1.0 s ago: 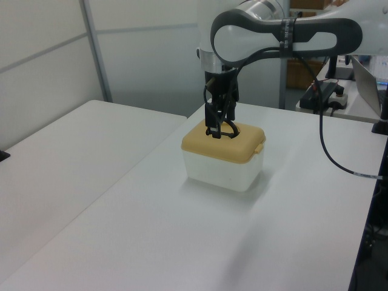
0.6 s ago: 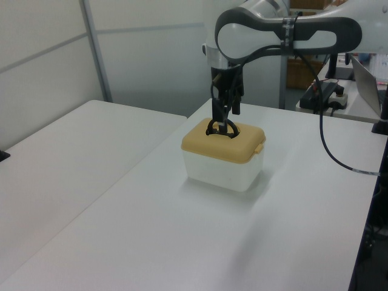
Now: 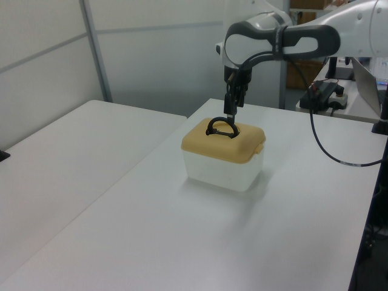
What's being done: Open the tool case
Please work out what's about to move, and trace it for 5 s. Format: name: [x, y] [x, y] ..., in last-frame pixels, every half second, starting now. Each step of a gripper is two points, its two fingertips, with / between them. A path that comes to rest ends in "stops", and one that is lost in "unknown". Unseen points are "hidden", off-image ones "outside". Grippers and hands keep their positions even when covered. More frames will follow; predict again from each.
yellow case lid with black handle: [223, 140] [223, 140] [223, 140] [223, 140] [221, 134] [214, 130] [185, 159] [179, 203] [174, 230] [170, 241] [169, 239]
gripper: [240, 107]/[231, 123] [235, 116]/[225, 130] [225, 125]/[216, 134] [223, 122]/[221, 123] [223, 119]/[221, 121] [213, 110]/[212, 112] [181, 137]/[179, 139] [172, 183]/[170, 185] [169, 208]/[167, 210] [164, 220]/[162, 223] [165, 213]/[159, 220]

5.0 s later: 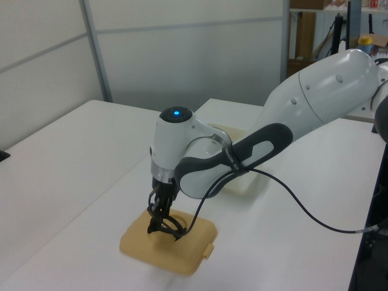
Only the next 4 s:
gripper: [165, 215]/[159, 222] [181, 161]/[164, 176] [216, 122]/[197, 138] [236, 107]/[219, 124] [242, 111]/[225, 126] [242, 112]/[225, 127] [240, 115]/[223, 129] [240, 117]/[223, 132] [239, 117]/[223, 132]

